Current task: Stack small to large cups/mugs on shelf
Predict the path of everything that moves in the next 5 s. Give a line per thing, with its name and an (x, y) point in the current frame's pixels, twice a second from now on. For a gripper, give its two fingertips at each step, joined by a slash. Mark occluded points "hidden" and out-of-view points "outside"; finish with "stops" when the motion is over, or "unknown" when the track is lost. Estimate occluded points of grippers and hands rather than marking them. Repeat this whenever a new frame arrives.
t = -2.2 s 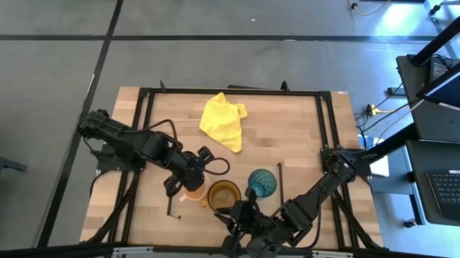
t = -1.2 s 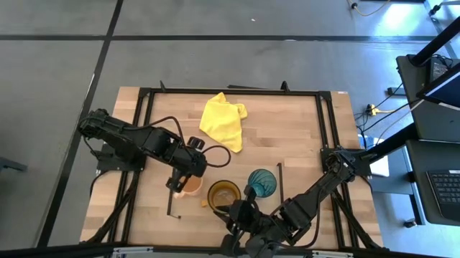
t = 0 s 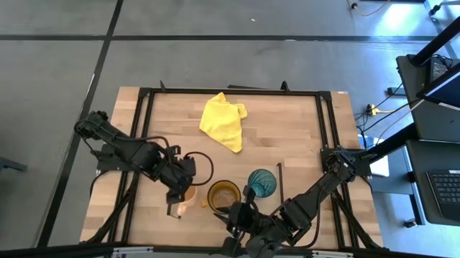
robot's left gripper: (185, 178)/(185, 178) (185, 178)/(185, 179) (183, 175)/(184, 177) (183, 174)/(184, 175) (182, 176)/(182, 177) (182, 178)/(182, 178) (182, 177)/(182, 179) (185, 174)/(185, 179) (155, 201)/(155, 205) (169, 211)/(169, 211) (176, 208)/(176, 208)

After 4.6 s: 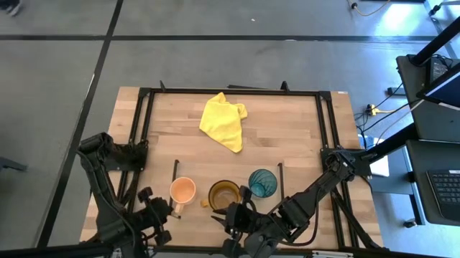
robot's left gripper: (173, 209)/(173, 209) (177, 211)/(177, 211) (179, 213)/(179, 213) (170, 222)/(170, 222) (196, 188)/(196, 188) (210, 177)/(210, 178) (209, 183)/(209, 183) (210, 186)/(210, 186) (210, 188)/(210, 188) (209, 194)/(209, 194) (208, 192)/(208, 192)
robot's right gripper: (211, 216)/(213, 212) (212, 216)/(213, 212) (212, 216)/(213, 211) (212, 226)/(213, 221) (217, 242)/(217, 242) (226, 240)/(226, 240) (230, 239)/(230, 239) (236, 225)/(236, 225) (232, 218)/(232, 218) (232, 215)/(232, 215) (232, 213)/(232, 212)

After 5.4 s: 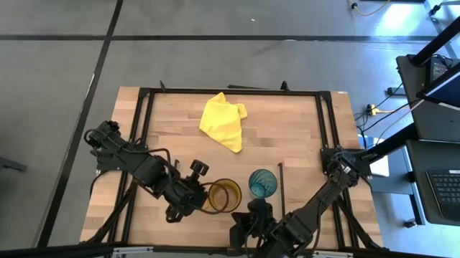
robot's left gripper: (204, 193)/(204, 193) (201, 198)/(201, 198) (204, 192)/(204, 192) (204, 195)/(204, 195) (206, 197)/(206, 197) (206, 200)/(206, 200) (207, 203)/(207, 203) (211, 206)/(211, 206) (209, 205)/(209, 205) (207, 204)/(207, 204) (209, 209)/(209, 209)
robot's right gripper: (232, 215)/(233, 214) (233, 219)/(234, 218) (235, 221)/(235, 221) (235, 221)/(235, 220) (235, 220)/(236, 219) (233, 212)/(234, 212) (233, 208)/(233, 208) stops

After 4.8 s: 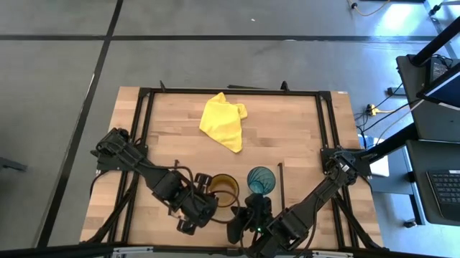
robot's left gripper: (207, 207)/(207, 207) (211, 210)/(211, 210) (213, 213)/(213, 213) (214, 212)/(214, 212) (216, 212)/(216, 212) (211, 212)/(211, 212) (222, 189)/(222, 189) (247, 156)/(247, 156) (252, 159)/(252, 159) (251, 168)/(251, 168) (251, 175)/(251, 175)
robot's right gripper: (231, 208)/(232, 208) (231, 208)/(232, 208) (232, 208)/(232, 208) (231, 207)/(232, 207) (231, 206)/(232, 206) (234, 209)/(235, 208) (241, 224)/(241, 223) (250, 246)/(250, 245) (264, 237)/(264, 236) (265, 230)/(265, 229) (264, 228)/(264, 228)

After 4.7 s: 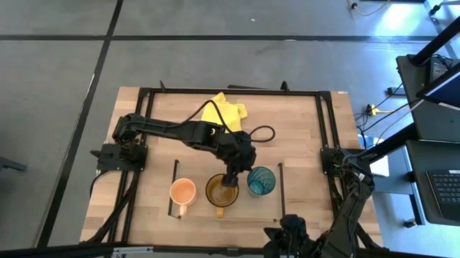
teal glass cup: (261, 181) (262, 184) (263, 187) (264, 189) stops
robot's left gripper: (251, 170)/(251, 170) (251, 177)/(251, 177) (250, 182)/(250, 182) (260, 170)/(260, 170) (263, 179)/(263, 179) (252, 170)/(252, 170) (202, 182)/(202, 182) (160, 238)/(160, 238) outside (205, 173)/(203, 174) (209, 121)/(208, 122)
robot's right gripper: (265, 229)/(265, 229) (261, 224)/(261, 223) (260, 222)/(260, 222) (261, 225)/(261, 224) (261, 225)/(261, 224) (258, 222)/(258, 221) (264, 223)/(264, 222) (269, 232)/(268, 231) outside (256, 242)/(255, 241) (238, 145)/(237, 144)

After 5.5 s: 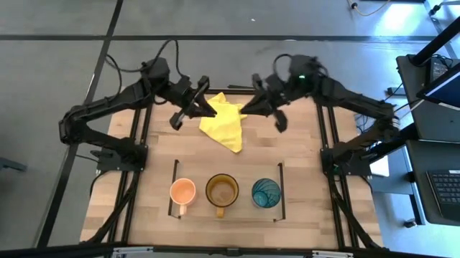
robot's left gripper: (216, 114)/(215, 116) (221, 100)/(221, 102) (196, 109)/(195, 110) (169, 110)/(169, 110) (159, 111)/(159, 111) (174, 126)/(173, 127) (177, 133)/(177, 133) (176, 135)/(176, 136) (178, 135)/(178, 136) (182, 143)/(182, 144) (182, 143)/(182, 144)
robot's right gripper: (238, 117)/(238, 116) (265, 115)/(264, 114) (277, 119)/(277, 118) (286, 119)/(286, 119) (296, 123)/(296, 123) (298, 130)/(298, 129) (292, 153)/(292, 153) (293, 149)/(293, 148) (292, 143)/(292, 142) (281, 139)/(281, 139) (281, 140)/(281, 139)

